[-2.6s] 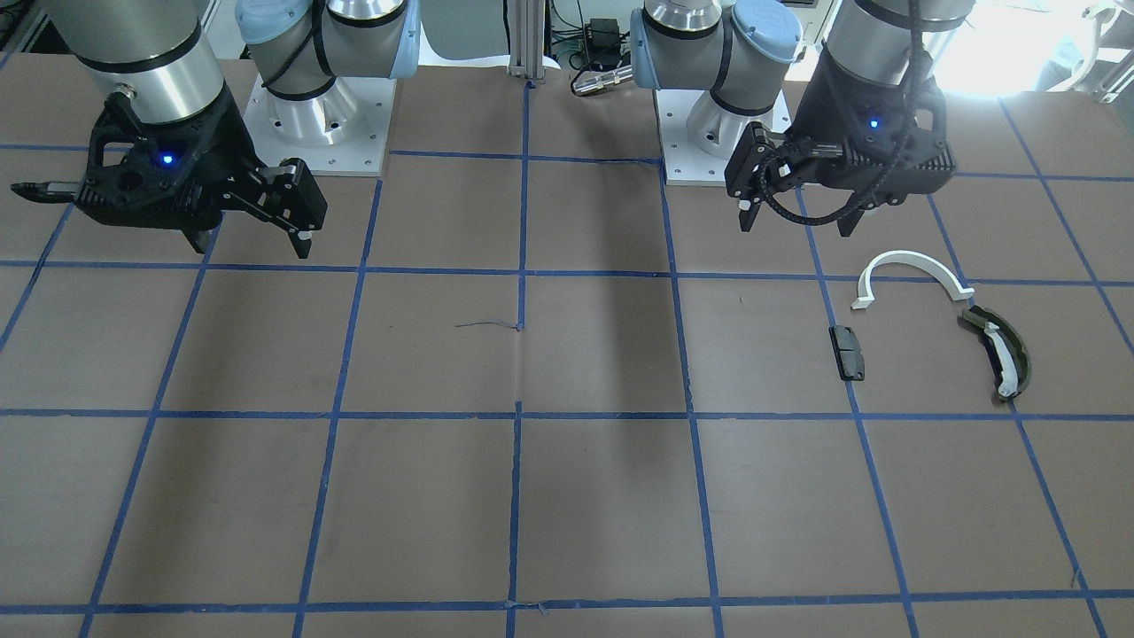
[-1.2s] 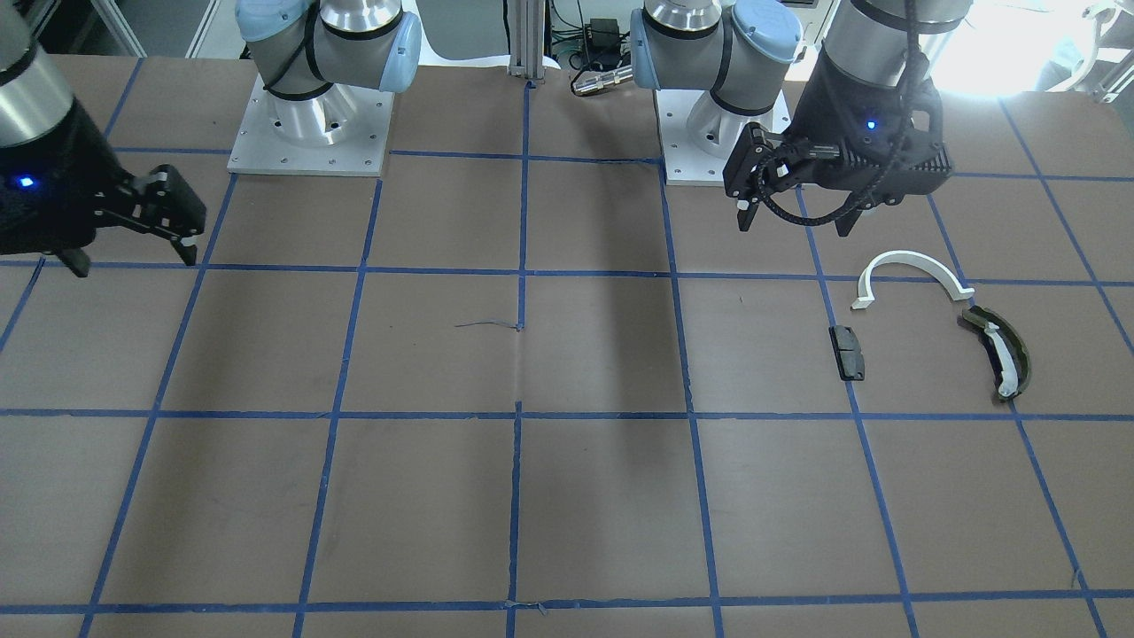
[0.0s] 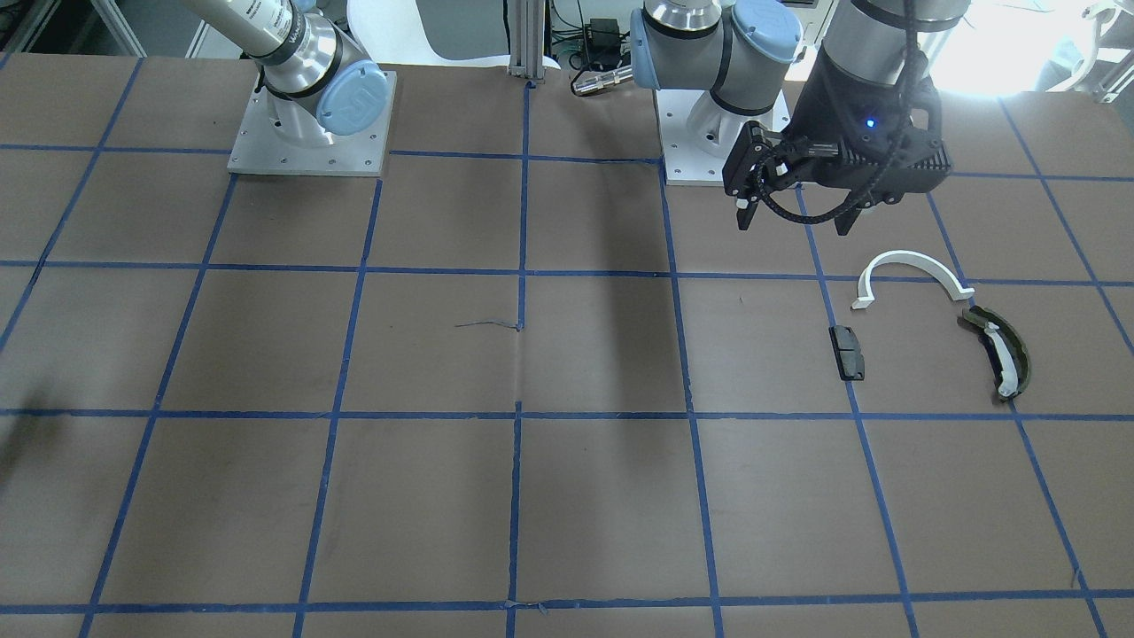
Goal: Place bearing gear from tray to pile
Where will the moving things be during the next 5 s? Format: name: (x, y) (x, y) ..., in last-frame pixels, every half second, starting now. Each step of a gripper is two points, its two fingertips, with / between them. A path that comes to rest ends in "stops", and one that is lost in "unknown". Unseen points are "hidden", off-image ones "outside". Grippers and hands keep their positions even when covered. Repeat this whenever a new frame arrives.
robot's right gripper: outside outside outside outside outside outside outside outside (50, 433)/(31, 456) (310, 441)/(287, 455) (490, 410)/(469, 417)

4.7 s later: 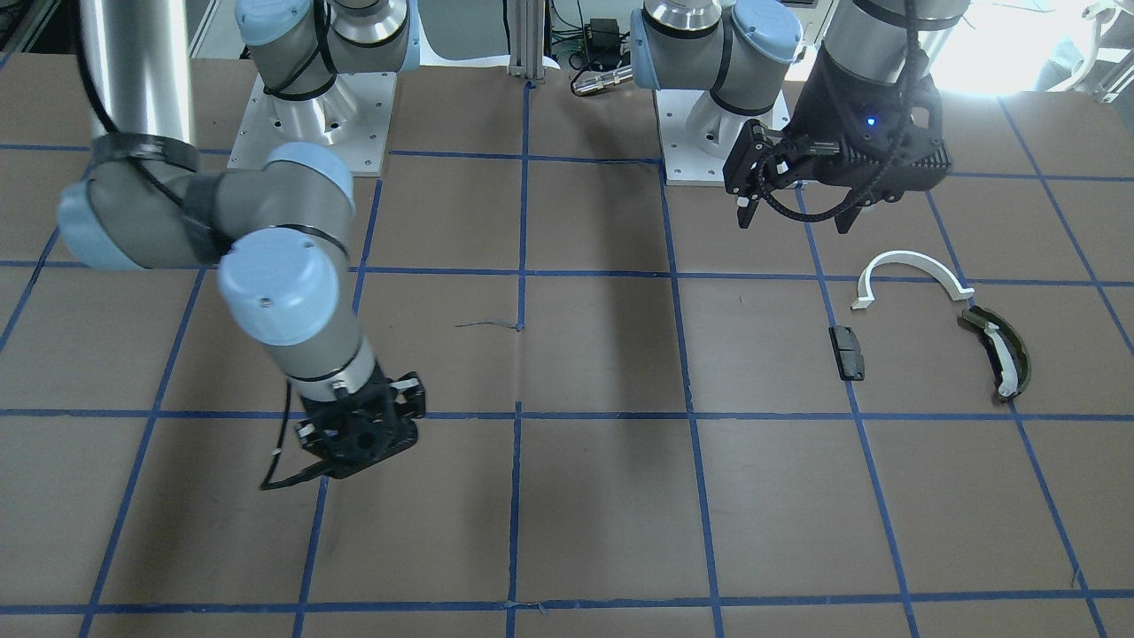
robot's left gripper: (833, 228)/(744, 223) (835, 225)/(747, 221) (836, 221)/(747, 217) (829, 221)/(742, 215) (771, 253)/(688, 249) (650, 352)/(575, 351) (579, 400)/(511, 399) (545, 408)/(483, 408) (542, 414)/(486, 414) (523, 416)/(507, 416) (544, 418)/(527, 418)
robot's right gripper: (391, 432)/(368, 443) (512, 403)/(492, 409) (529, 402)/(499, 410) (504, 415)/(436, 430) (309, 437)/(223, 459) (45, 420)/outside outside outside outside outside outside

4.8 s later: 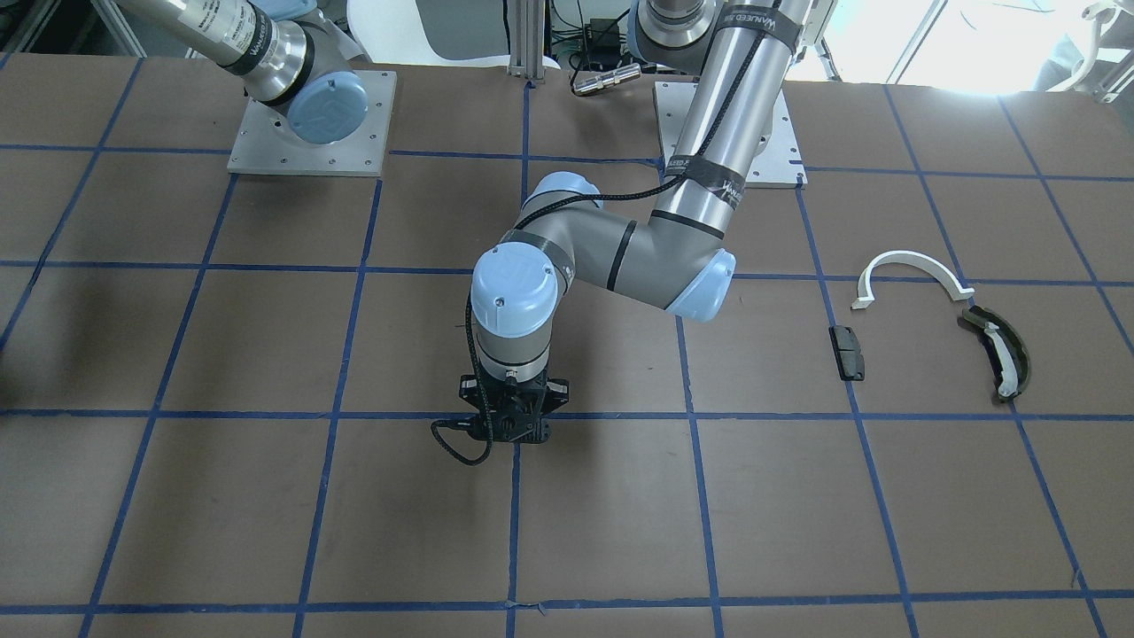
robot's left gripper: (524, 418)/(507, 417) (658, 421)/(640, 420) (829, 410)/(810, 408) (916, 390)/(898, 387) (924, 374)/(909, 372) (954, 385)/(914, 382) (932, 410)/(864, 398) (784, 424)/(714, 422) (616, 413)/(548, 418) (546, 406)/(483, 411) (526, 413)/(493, 414)
robot's right gripper: outside outside outside (262, 381)/(241, 384) (487, 404)/(470, 403) (515, 415)/(498, 414) (532, 416)/(465, 416) (422, 384)/(339, 376) (334, 260)/(241, 249) (339, 210)/(251, 202) (340, 206)/(251, 199)

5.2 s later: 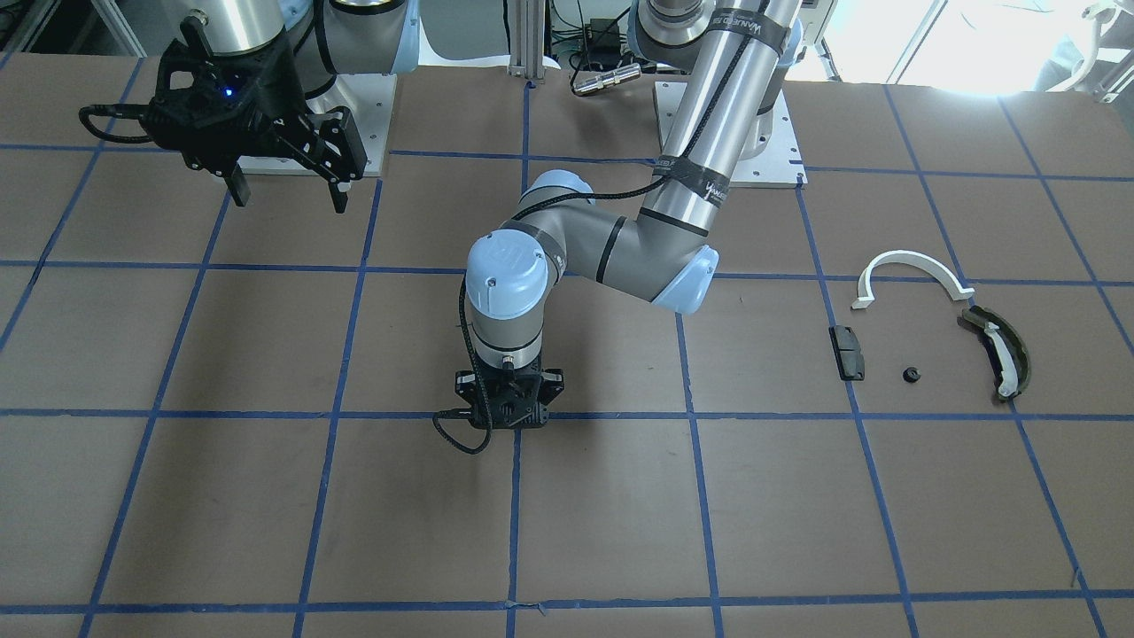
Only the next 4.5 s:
robot's left gripper: (518, 416)/(500, 416) (540, 428)/(525, 428) (727, 430)/(710, 430) (907, 394)/(891, 392) (955, 360)/(941, 358) (942, 361)/(929, 358) (934, 363)/(922, 361) (949, 367)/(915, 360) (938, 338)/(892, 329) (865, 276)/(803, 270)

